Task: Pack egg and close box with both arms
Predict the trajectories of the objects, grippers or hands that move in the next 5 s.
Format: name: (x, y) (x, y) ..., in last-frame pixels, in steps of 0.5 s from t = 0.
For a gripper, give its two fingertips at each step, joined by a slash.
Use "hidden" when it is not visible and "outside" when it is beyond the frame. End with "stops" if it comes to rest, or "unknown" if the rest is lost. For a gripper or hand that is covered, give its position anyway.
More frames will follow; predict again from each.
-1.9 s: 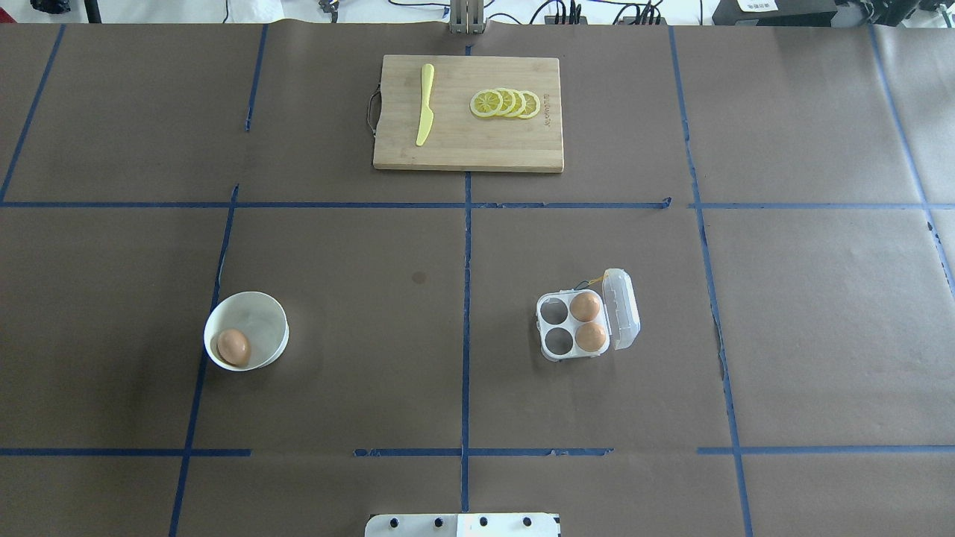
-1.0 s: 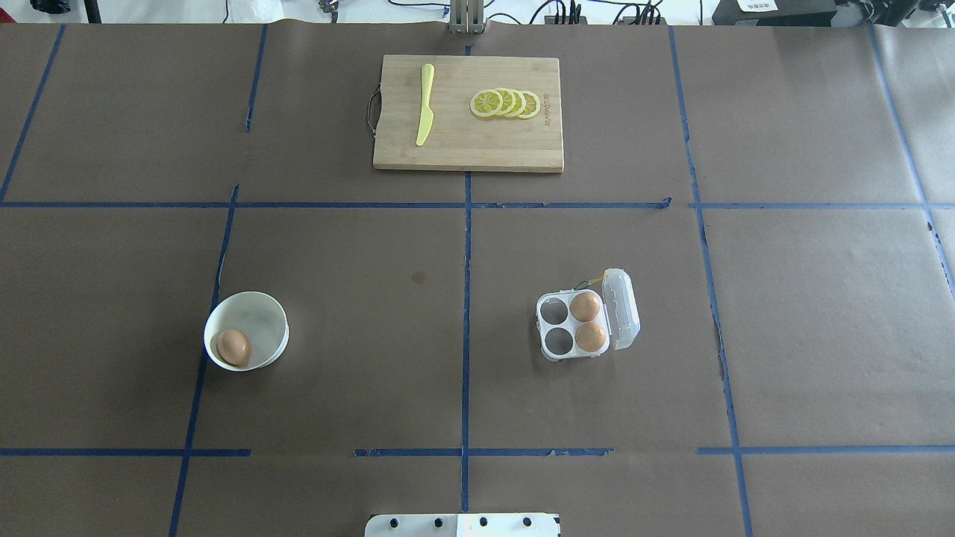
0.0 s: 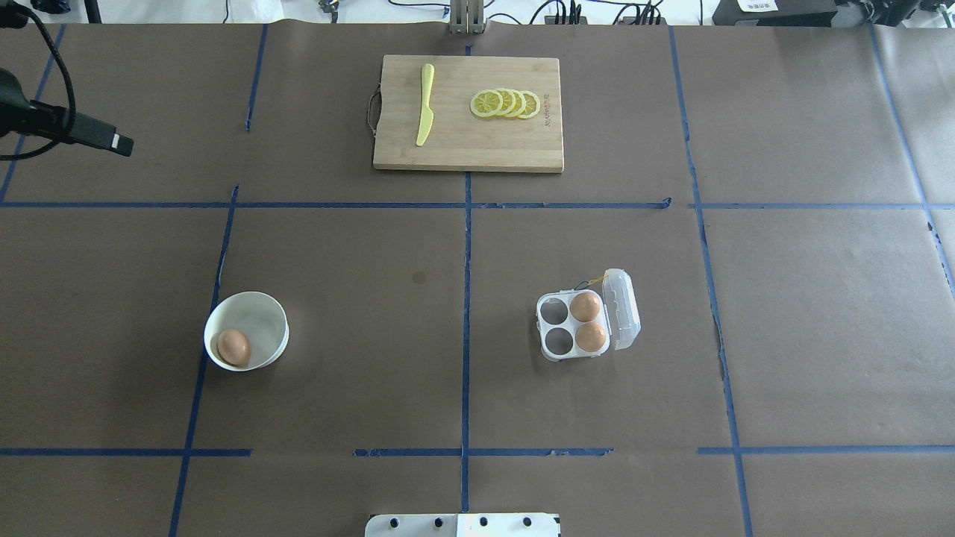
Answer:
brown egg: (233, 346) (233, 346) (233, 346) (233, 346) (233, 346) (236, 348) (237, 349) (241, 350) (249, 351) (251, 351) (241, 328)
robot's left gripper: (78, 139)/(131, 150) (140, 243)/(197, 230) (194, 321)/(250, 301) (211, 329)/(259, 313) (214, 336)/(259, 322) (222, 341)/(266, 328) (222, 342)/(266, 330) (222, 344)/(266, 332) (227, 344)/(269, 332) (236, 342)/(265, 334) (229, 323)/(259, 313)

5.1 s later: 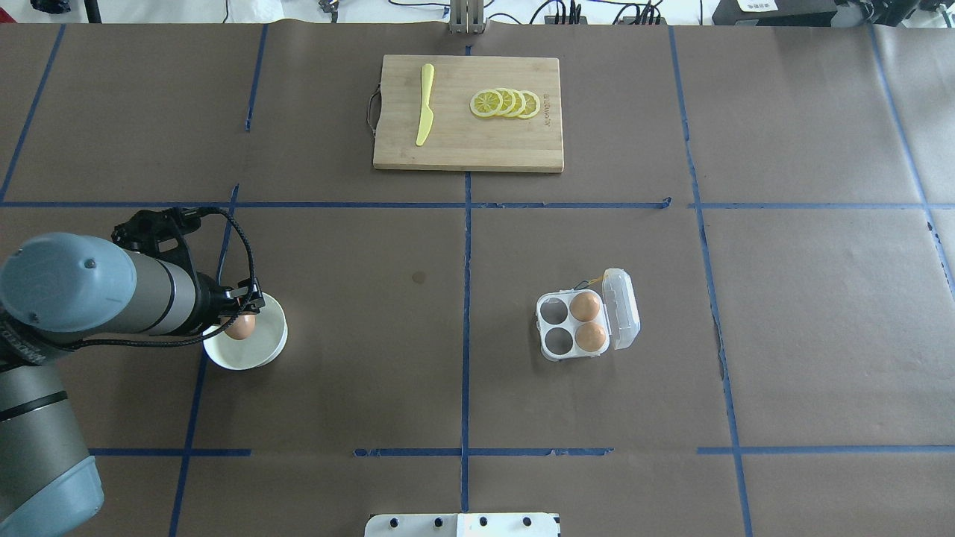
brown egg: (239, 324) (314, 291) (431, 282) (521, 289) (553, 304) (562, 316) (561, 328) (558, 342) stops
robot's left gripper: (226, 315)/(256, 305) (311, 265)/(340, 252) (428, 265)/(455, 254) (516, 289)/(544, 287) (543, 302)/(571, 304) (553, 310)/(581, 313) (539, 312)/(592, 318) (538, 294)/(596, 299) (473, 245)/(532, 254) (365, 195)/(426, 210) (207, 113)/(272, 137)
robot's right gripper: outside outside outside outside outside outside outside outside outside (893, 201)/(940, 211) (794, 254)/(817, 259)

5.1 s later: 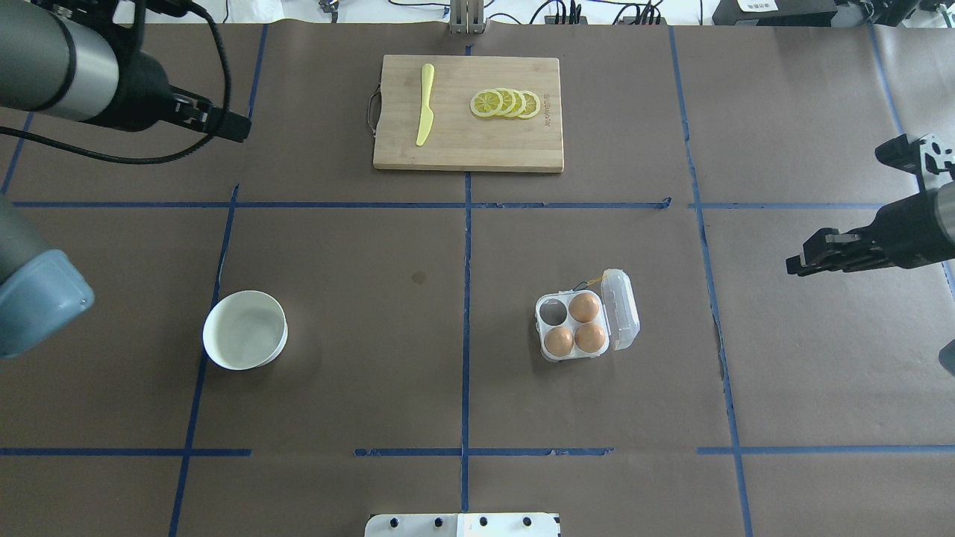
robot's left gripper: (176, 100)/(242, 126) (49, 36)/(120, 76) (3, 24)/(75, 70) outside/(67, 75) outside/(52, 104) outside/(24, 136) outside outside outside outside outside
robot's right gripper: (784, 267)/(799, 270) (710, 310)/(710, 310) (600, 315)/(600, 315) (529, 313)/(529, 313) (480, 292)/(498, 296) (522, 219)/(577, 236) (656, 172)/(717, 173) (873, 194)/(934, 171) outside outside outside

